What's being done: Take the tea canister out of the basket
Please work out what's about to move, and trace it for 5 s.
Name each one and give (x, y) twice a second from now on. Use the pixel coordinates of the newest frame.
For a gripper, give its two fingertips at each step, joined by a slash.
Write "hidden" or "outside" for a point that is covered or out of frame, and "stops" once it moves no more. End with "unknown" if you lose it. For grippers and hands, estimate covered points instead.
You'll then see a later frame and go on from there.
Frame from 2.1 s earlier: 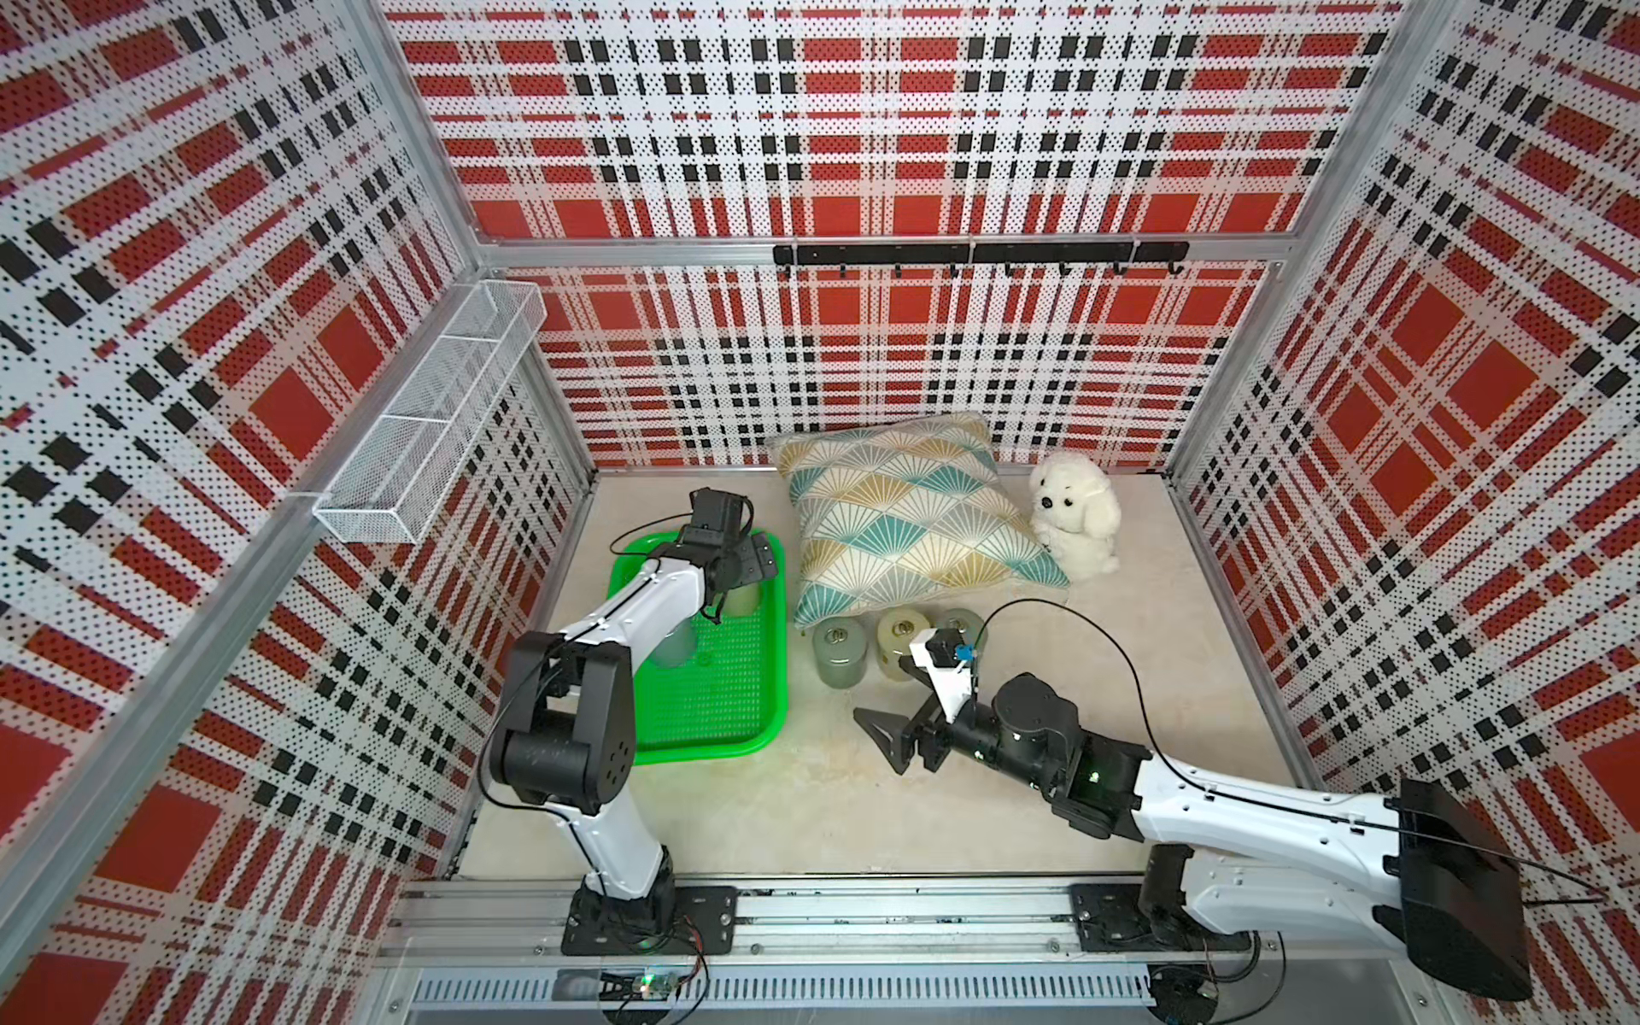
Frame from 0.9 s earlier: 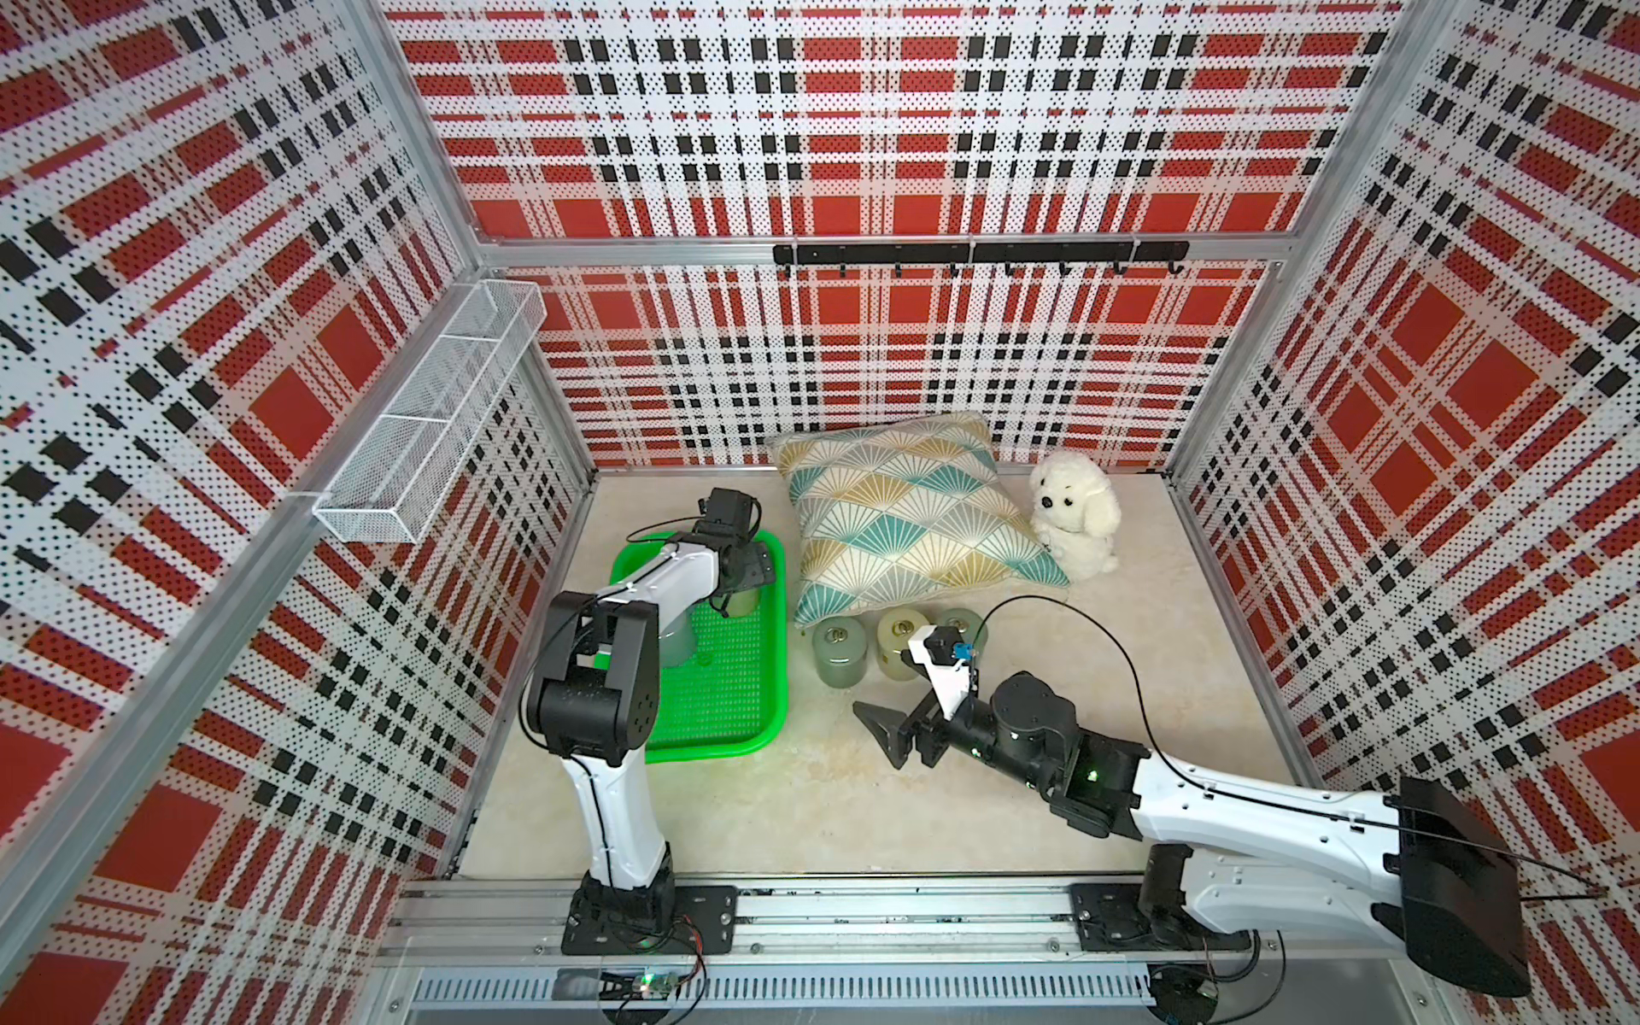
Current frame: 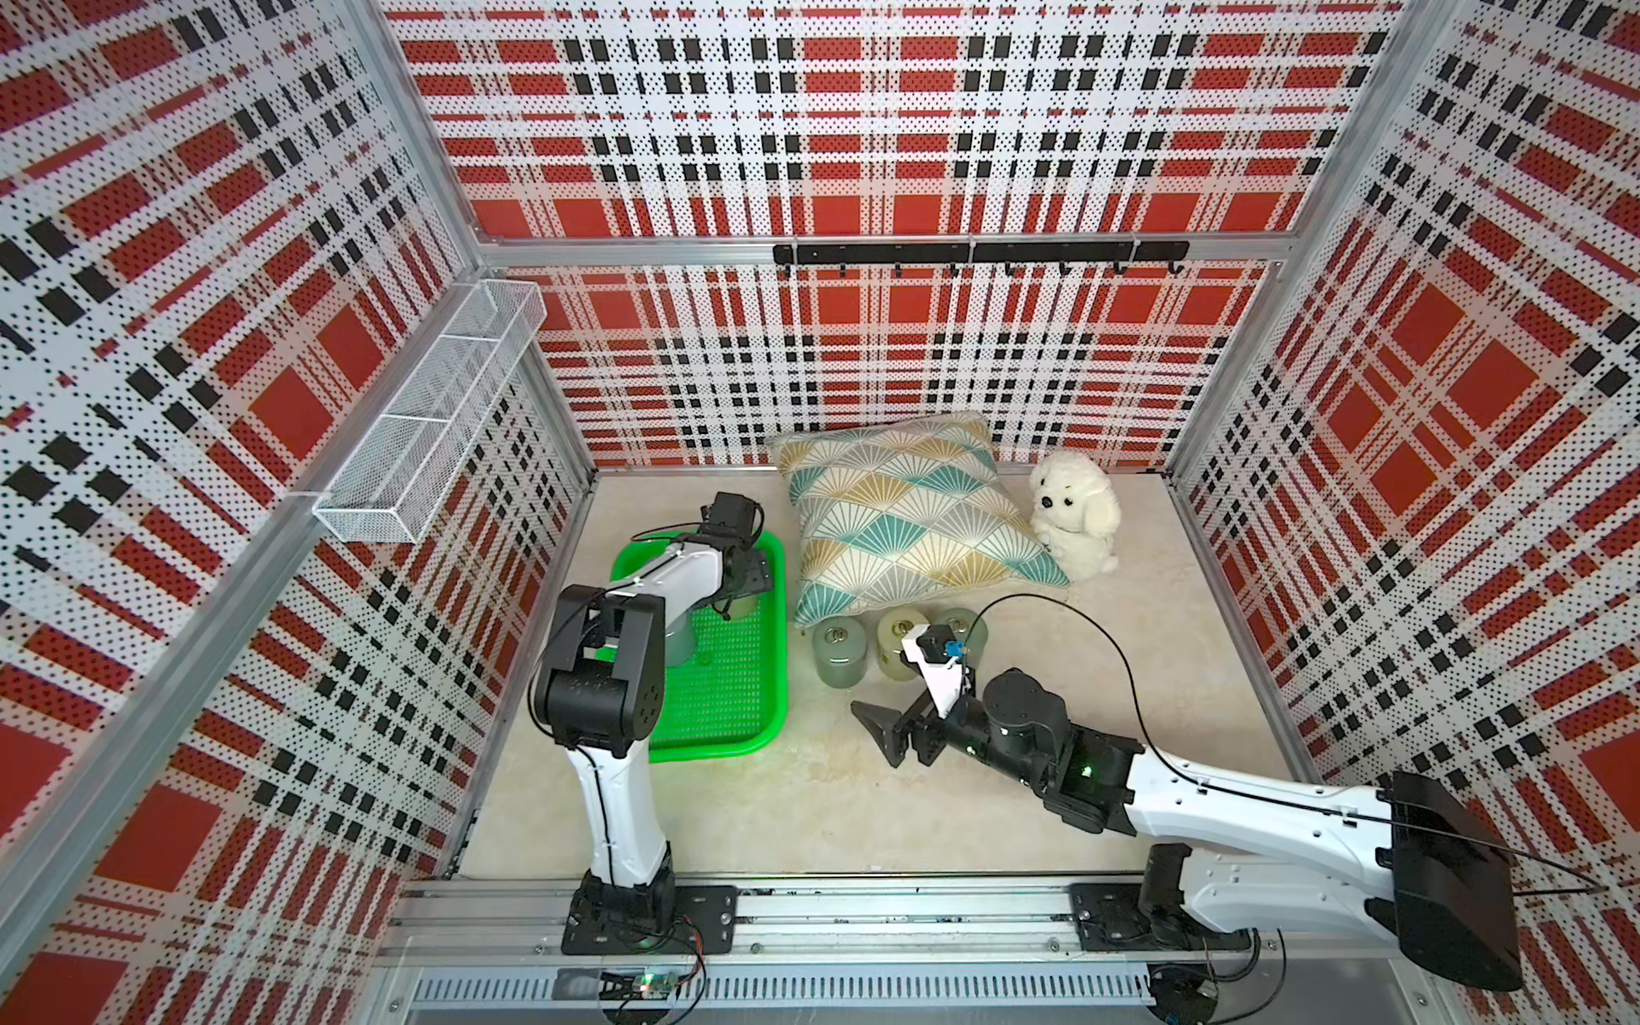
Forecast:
yellow-green tea canister: (741, 592) (753, 592) (782, 584) hidden hidden hidden (843, 723) stops
robot's left gripper: (712, 592)/(759, 579) (723, 586)/(773, 574) (750, 578)/(805, 571) (805, 622)/(863, 624) (813, 684)/(870, 691) (817, 700)/(872, 708) (819, 710)/(873, 718) (820, 708)/(881, 717) (826, 647)/(895, 651) (719, 607)/(786, 588) (632, 634)/(694, 601)
robot's right gripper: (852, 708)/(900, 659) (847, 708)/(895, 658) (850, 710)/(898, 660) (891, 713)/(943, 667) (909, 727)/(961, 683) (906, 729)/(959, 686) (903, 730)/(955, 687) (902, 731)/(954, 687) (898, 722)/(949, 676) (848, 707)/(894, 653) (837, 719)/(880, 663)

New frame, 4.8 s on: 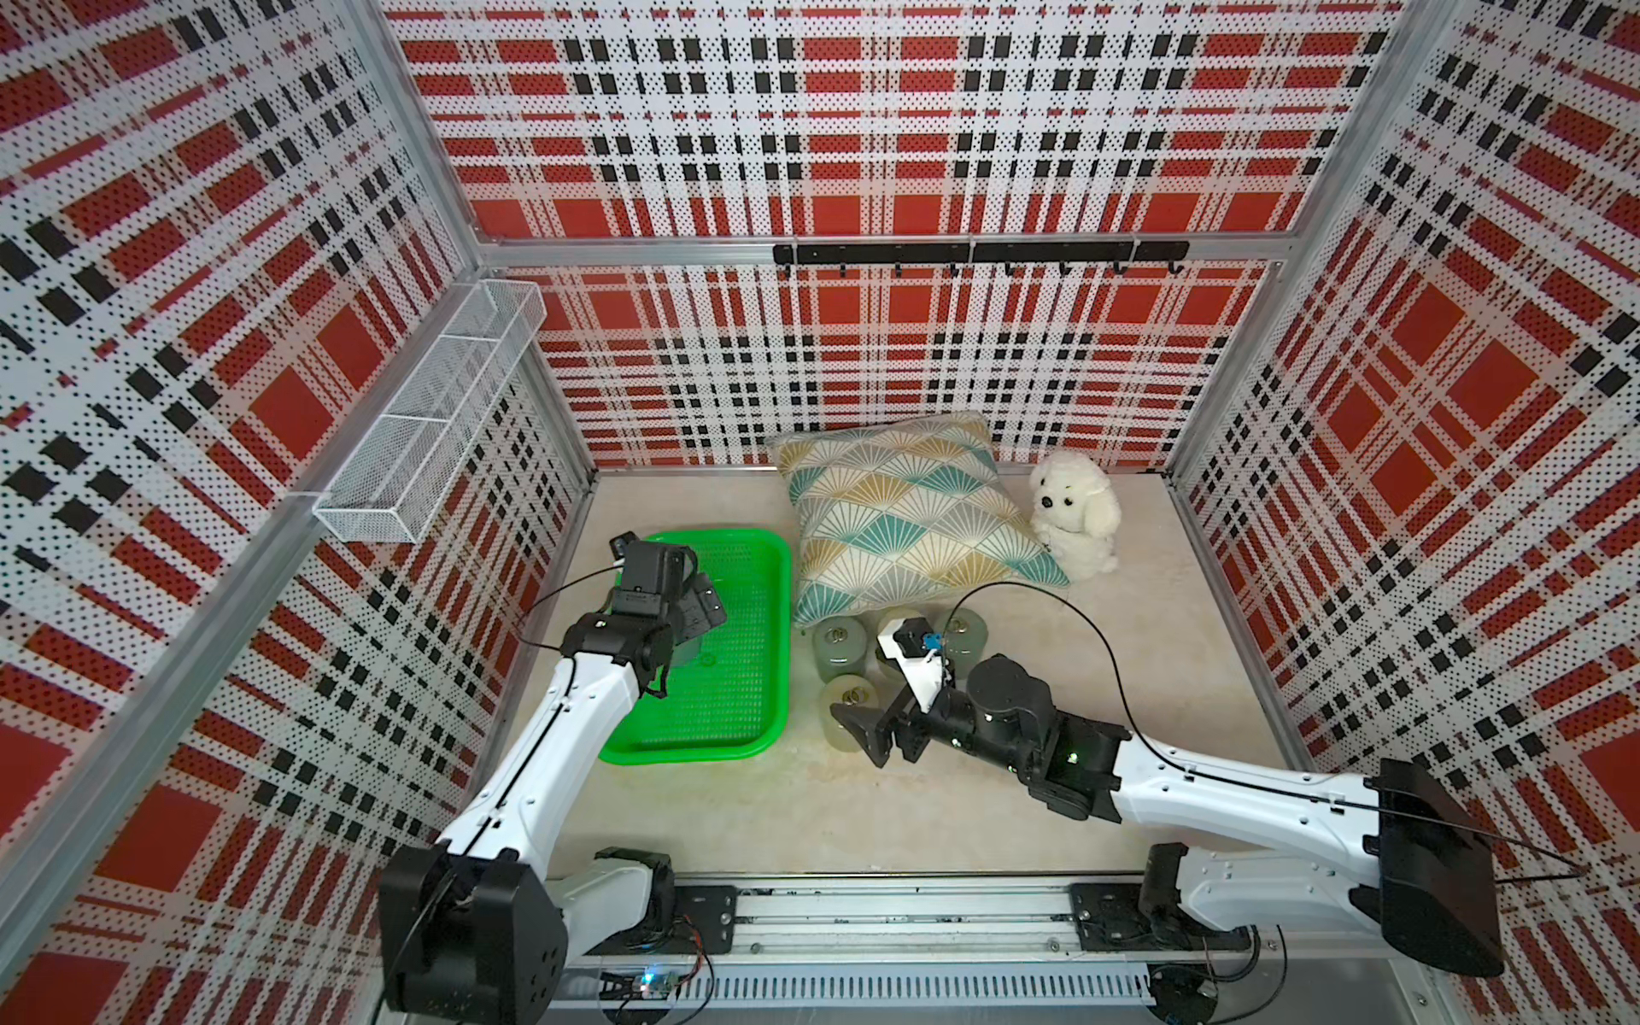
blue-grey tea canister: (666, 628) (671, 630) (676, 631) (680, 632) (684, 633) hidden hidden hidden (917, 721) stops
robot's left gripper: (644, 629)/(708, 599) (642, 640)/(701, 608) (633, 641)/(691, 611) (642, 643)/(696, 615) (657, 638)/(706, 616) (679, 615)/(732, 595) (773, 613)/(832, 607) (866, 666)/(926, 675) (891, 702)/(947, 714) stops
robot's right gripper: (831, 712)/(875, 657) (847, 715)/(890, 658) (847, 717)/(889, 662) (846, 720)/(888, 664) (846, 721)/(888, 666) (848, 716)/(893, 663) (880, 704)/(931, 657) (945, 715)/(1000, 676) (956, 732)/(1010, 696) stops

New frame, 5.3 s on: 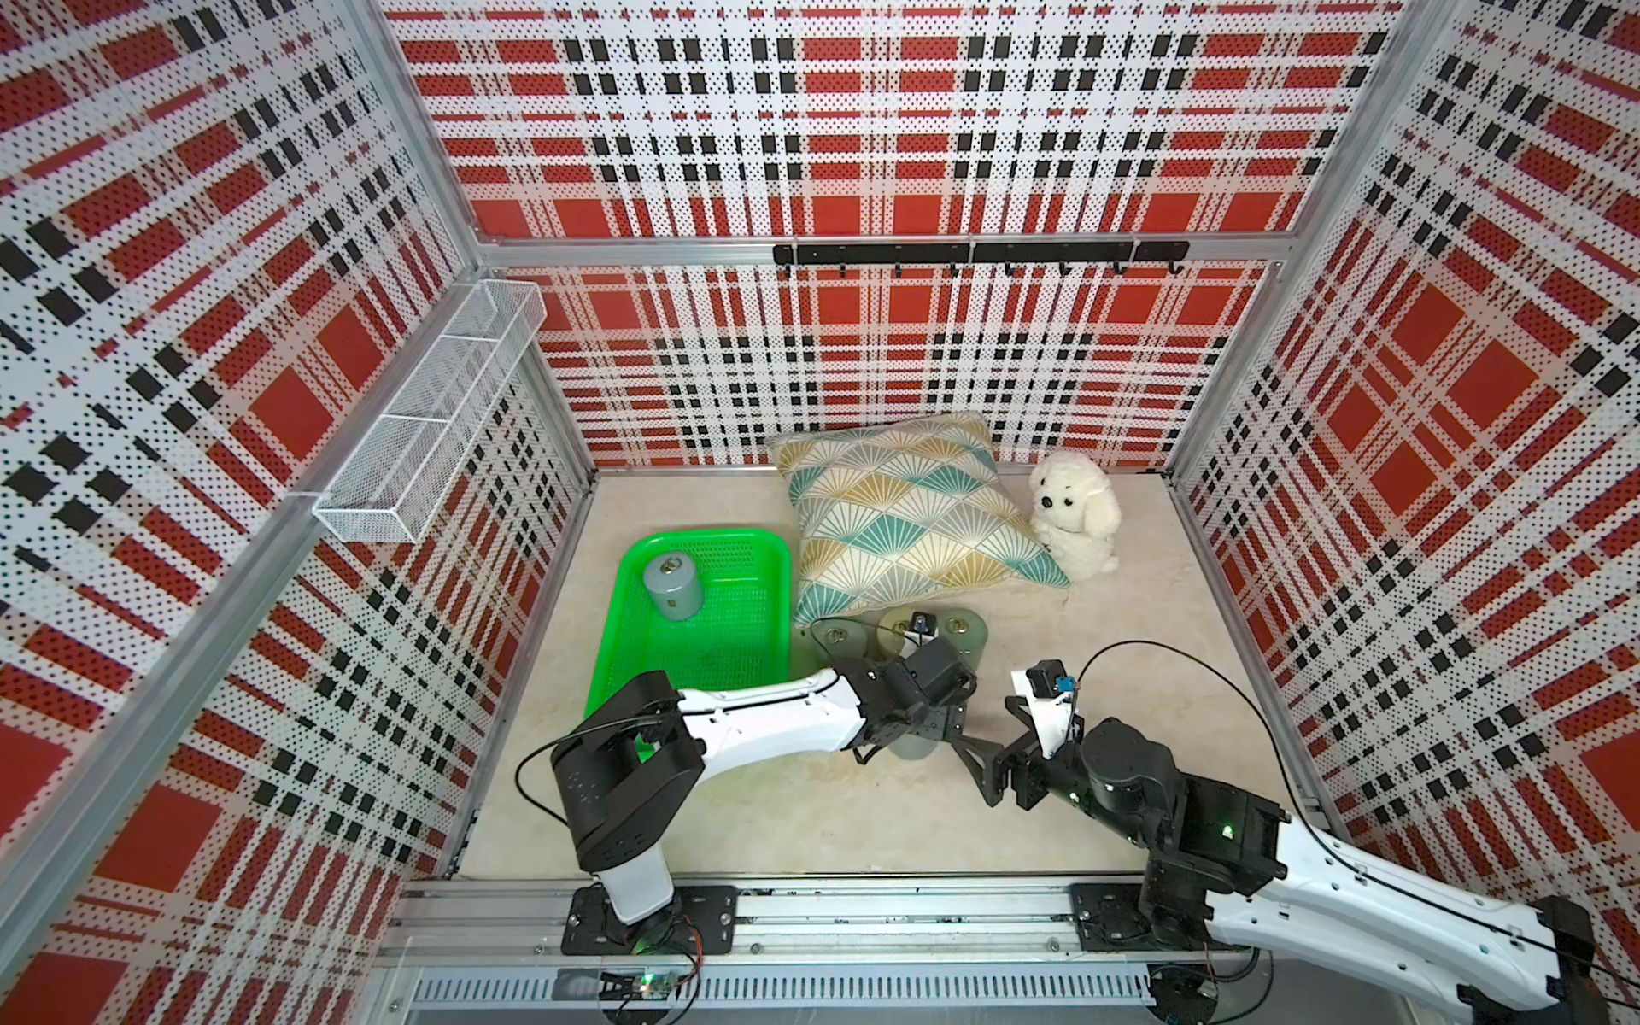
blue-grey tea canister: (671, 584) hidden hidden hidden (679, 589) (682, 591) (689, 591) (707, 587) hidden hidden hidden
robot's left gripper: (890, 694)/(954, 709) (842, 619)/(910, 617) (695, 598)/(757, 570) (642, 619)/(697, 584) (642, 603)/(695, 570) (648, 595)/(700, 565) (656, 601)/(701, 578) (676, 591)/(725, 570) (731, 578)/(787, 564) (854, 610)/(913, 614) (926, 664)/(985, 679)
robot's right gripper: (953, 741)/(1006, 704) (929, 734)/(979, 692) (865, 713)/(913, 664) (856, 727)/(900, 674) (861, 727)/(904, 674) (861, 727)/(904, 675) (861, 728)/(905, 676) (866, 724)/(912, 675) (886, 703)/(937, 660) (953, 698)/(1008, 671) (1003, 718)/(1057, 705)

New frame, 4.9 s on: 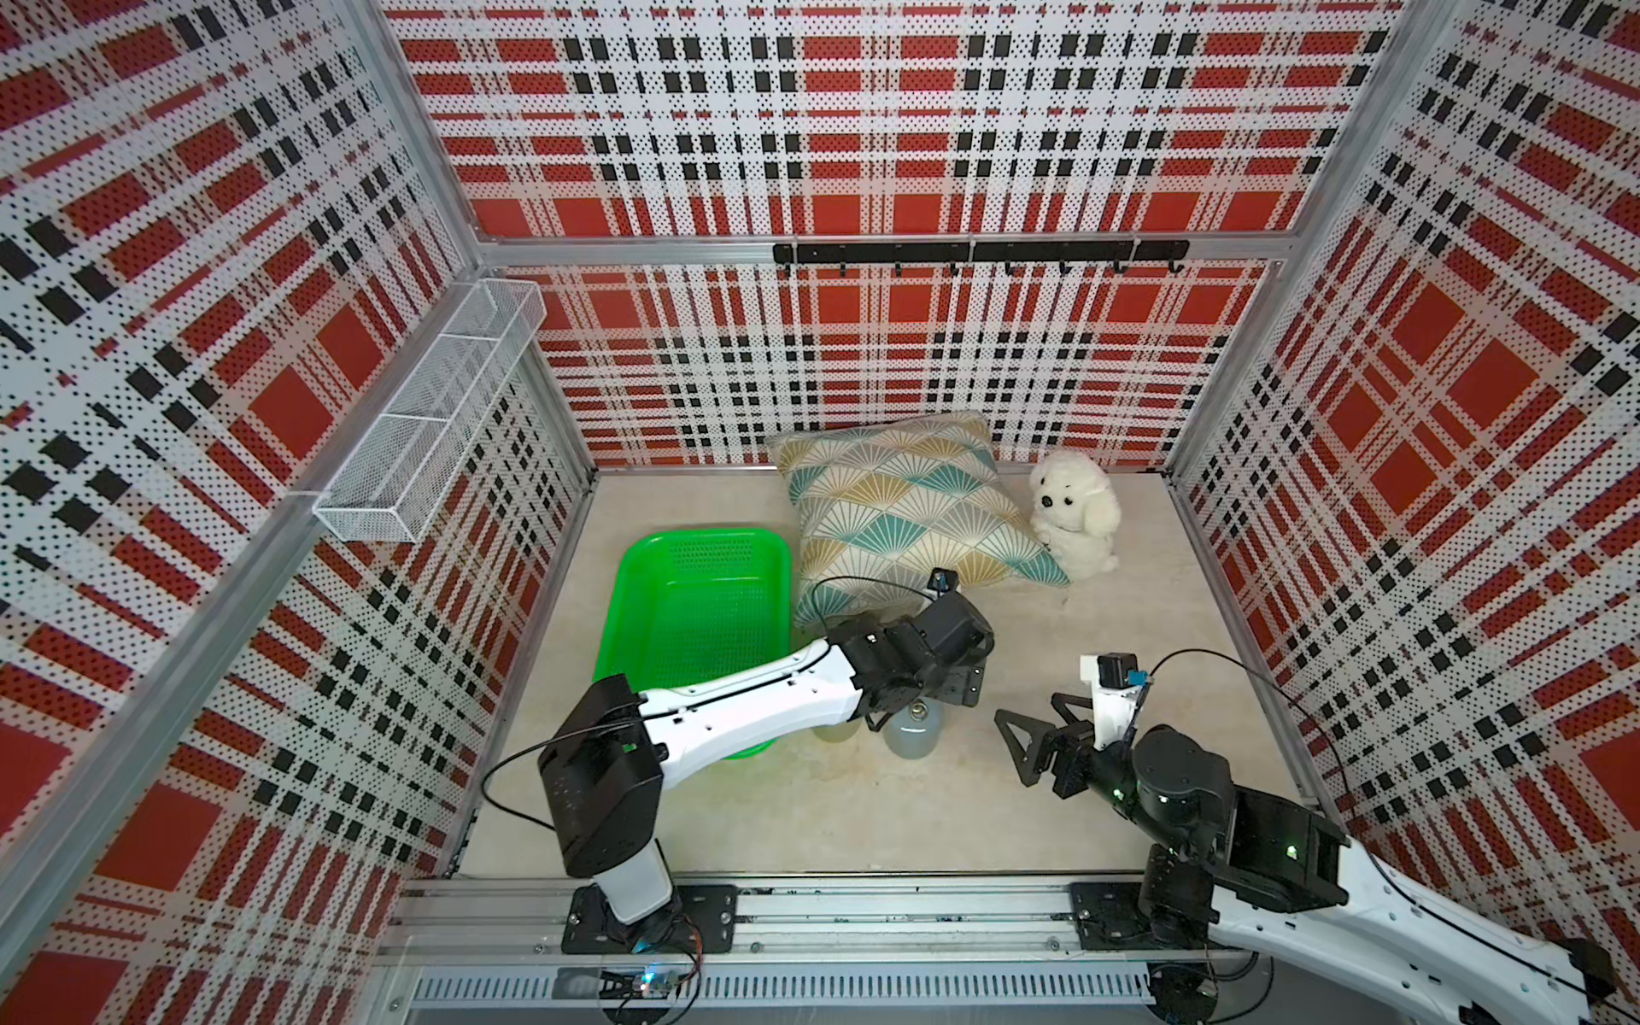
robot's left gripper: (916, 655)/(974, 668) (950, 683)/(1007, 701) (959, 682)/(1015, 699) (964, 679)/(1020, 696) (969, 678)/(1023, 696) (964, 692)/(1018, 712) (957, 694)/(1017, 717) (965, 665)/(1033, 686) (852, 578)/(922, 572) (655, 605)/(707, 566) (579, 627)/(631, 583)
robot's right gripper: (997, 715)/(1052, 700) (1007, 724)/(1062, 712) (1009, 725)/(1064, 716) (1018, 731)/(1071, 729) (1037, 731)/(1086, 740) (1038, 731)/(1087, 741) (1039, 731)/(1087, 740) (1039, 729)/(1087, 738) (1022, 690)/(1083, 693) (1064, 595)/(1138, 614) (1077, 593)/(1145, 604)

